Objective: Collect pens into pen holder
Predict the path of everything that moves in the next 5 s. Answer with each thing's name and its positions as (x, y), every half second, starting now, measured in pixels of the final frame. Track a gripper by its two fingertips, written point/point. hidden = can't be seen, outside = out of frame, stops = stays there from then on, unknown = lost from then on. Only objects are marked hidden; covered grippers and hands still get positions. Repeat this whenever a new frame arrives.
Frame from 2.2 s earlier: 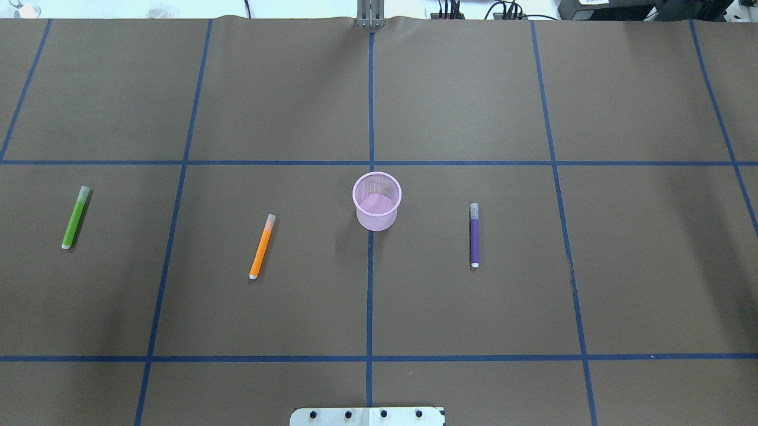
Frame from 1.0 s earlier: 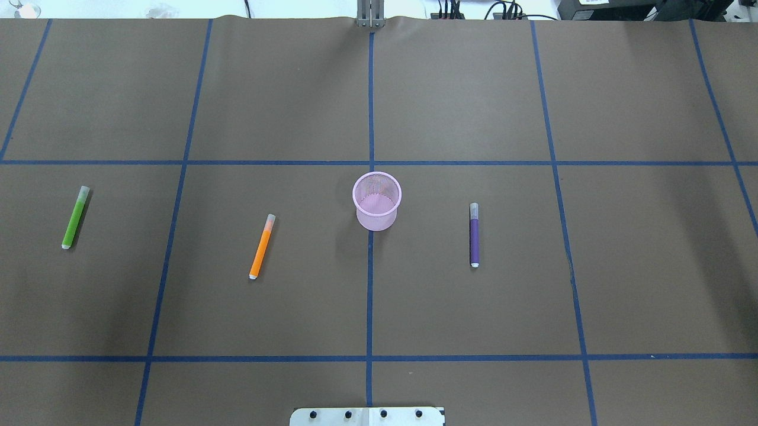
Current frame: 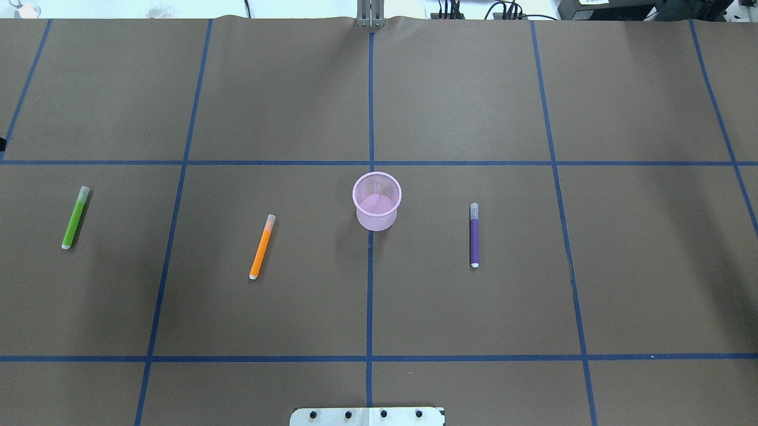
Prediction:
green pen: (75, 218) (75, 218) (75, 218) (75, 218) (75, 218) (75, 218) (75, 218) (75, 218) (83, 199) (92, 180) (107, 154)
robot's left gripper: outside/(5, 149) (5, 180)/(53, 178) (36, 196)/(81, 195) (51, 202)/(91, 202) (63, 202)/(93, 202) (68, 203)/(90, 203) (71, 205)/(92, 206) (75, 206)/(91, 207) (80, 207)/(88, 207) (86, 192)/(94, 192) (104, 141)/(113, 140)

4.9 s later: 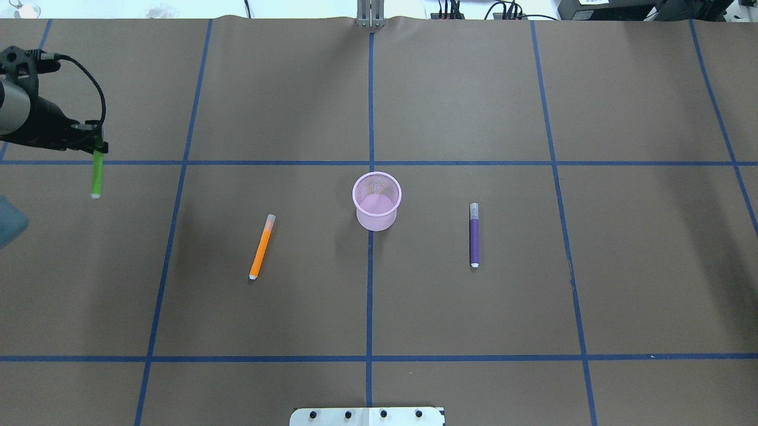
green pen: (98, 164) (134, 121) (163, 94) (190, 78) (198, 78) (212, 86) (221, 90) (223, 91) (223, 91) (243, 98) (270, 106)
robot's left gripper: (97, 152)/(105, 152) (132, 105)/(141, 103) (160, 77)/(169, 75) (185, 62)/(194, 60) (193, 62)/(202, 60) (215, 72)/(224, 70) (217, 74)/(226, 72) (216, 75)/(226, 73) (216, 75)/(226, 73) (227, 75)/(236, 73) (259, 85)/(269, 82)

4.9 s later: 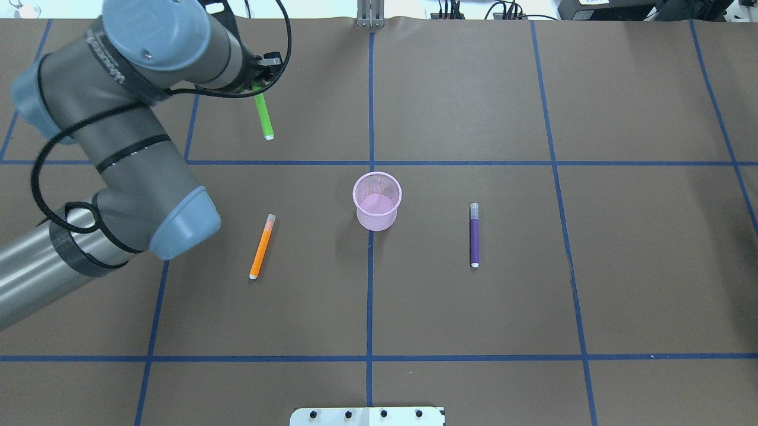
green pen: (261, 104) (303, 112) hidden hidden hidden hidden hidden hidden hidden hidden (372, 194)
robot's left gripper: (251, 83)/(260, 81) (293, 87)/(302, 85) (347, 112)/(356, 110) (356, 127)/(365, 125) (360, 141)/(369, 139) (366, 151)/(374, 149) (369, 158)/(378, 156) (367, 161)/(379, 159) (351, 163)/(398, 156) (342, 136)/(393, 134) (308, 141)/(356, 148)
robot's right gripper: outside outside outside outside outside outside outside outside outside outside (748, 98)/(756, 97)

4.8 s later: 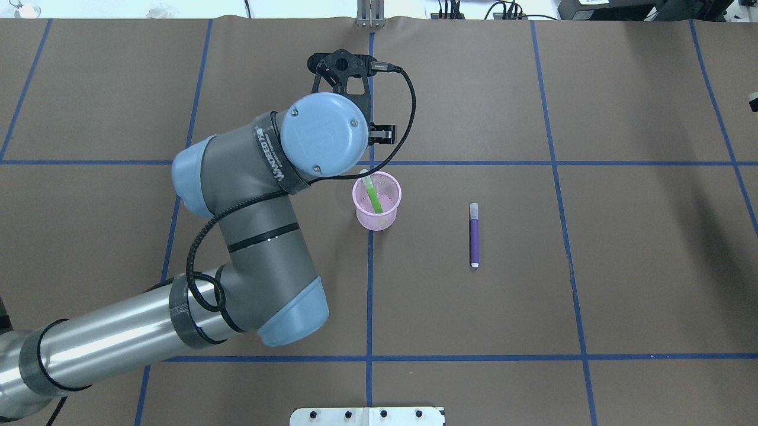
orange pen: hidden hidden hidden (262, 247) (262, 247) (262, 247) (262, 247) (262, 247) (257, 237) (252, 225) (247, 214)
yellow pen: (757, 130) (718, 119) (679, 108) (638, 101) (597, 102) (578, 95) (563, 92) (550, 91) (535, 90) (519, 89) (503, 88)
robot's left gripper: (325, 133)/(375, 135) (286, 150)/(332, 162) (253, 175)/(296, 189) (245, 194)/(287, 206) (253, 203)/(292, 212) (257, 215)/(295, 222) (254, 222)/(289, 228) (258, 225)/(281, 230) (266, 228)/(273, 229) (265, 227)/(272, 228) (251, 192)/(259, 193)
robot's right gripper: (753, 107)/outside (738, 88)/(746, 88) (693, 82)/(701, 81) (627, 77)/(635, 77) (591, 78)/(599, 78) (571, 71)/(579, 71) (558, 66)/(566, 66) (544, 66)/(553, 65) (539, 69)/(547, 68) (534, 67)/(542, 66) (500, 62)/(508, 62)

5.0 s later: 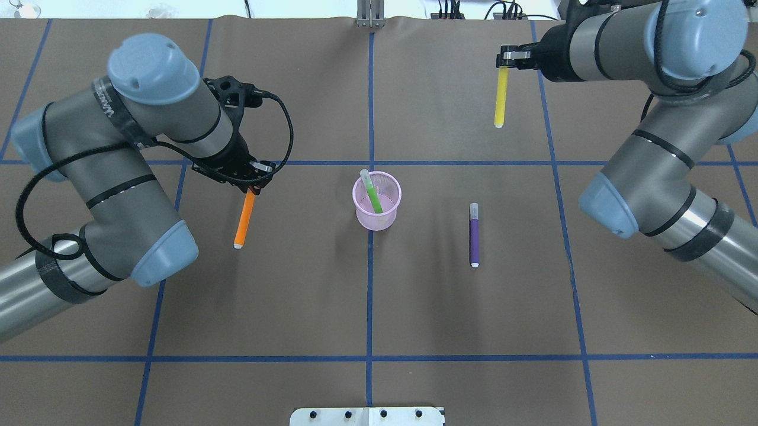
orange pen: (246, 213) (228, 179) (221, 168) (217, 162) (215, 160) (222, 146) (238, 123) (274, 106) (325, 122) (354, 148) (368, 158)
yellow pen: (502, 88) (438, 105) (407, 126) (388, 151) (375, 180) (373, 191) stops
robot's left gripper: (249, 189)/(257, 190) (228, 154)/(237, 155) (220, 143)/(229, 144) (217, 142)/(226, 142) (215, 139)/(224, 139) (223, 129)/(231, 130) (239, 96)/(248, 97) (271, 69)/(279, 71) (325, 96)/(333, 98) (352, 124)/(360, 125) (367, 137)/(375, 138)
robot's right gripper: (496, 62)/(505, 62) (431, 81)/(440, 80) (402, 109)/(411, 108) (378, 127)/(387, 125) (375, 147)/(385, 145) (358, 155)/(397, 147) (369, 146)/(415, 135) (435, 137)/(476, 126) (445, 150)/(484, 140) (449, 160)/(488, 150) (457, 184)/(496, 175)

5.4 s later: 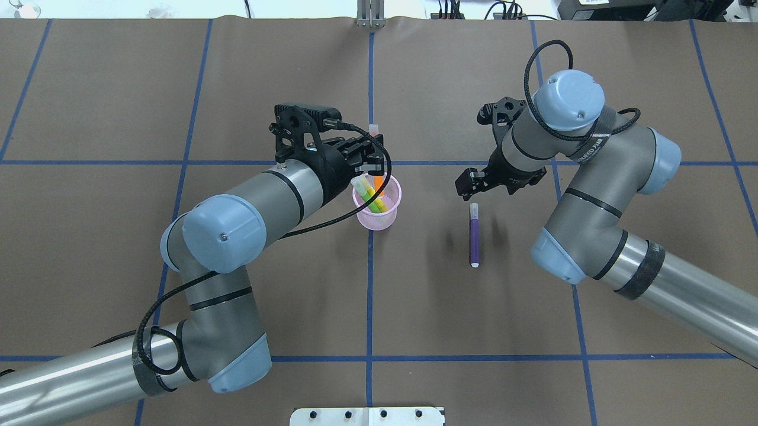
orange pen: (377, 163) (380, 163) (380, 167) (387, 182) (391, 191) (392, 197) stops
robot's left gripper: (373, 138)/(381, 139) (377, 138)/(385, 139) (376, 142)/(384, 143) (383, 160)/(391, 161) (386, 162)/(401, 163) (372, 159)/(415, 164) (360, 139)/(404, 143) (341, 123)/(384, 126) (333, 122)/(375, 125) (330, 122)/(372, 125) (325, 124)/(367, 127)
robot's right gripper: (466, 197)/(506, 191) (466, 200)/(508, 196) (465, 203)/(507, 200) (464, 206)/(506, 204) (463, 210)/(505, 207) (461, 210)/(503, 208) (459, 210)/(494, 212) (463, 215)/(490, 216) (461, 220)/(487, 220) stops

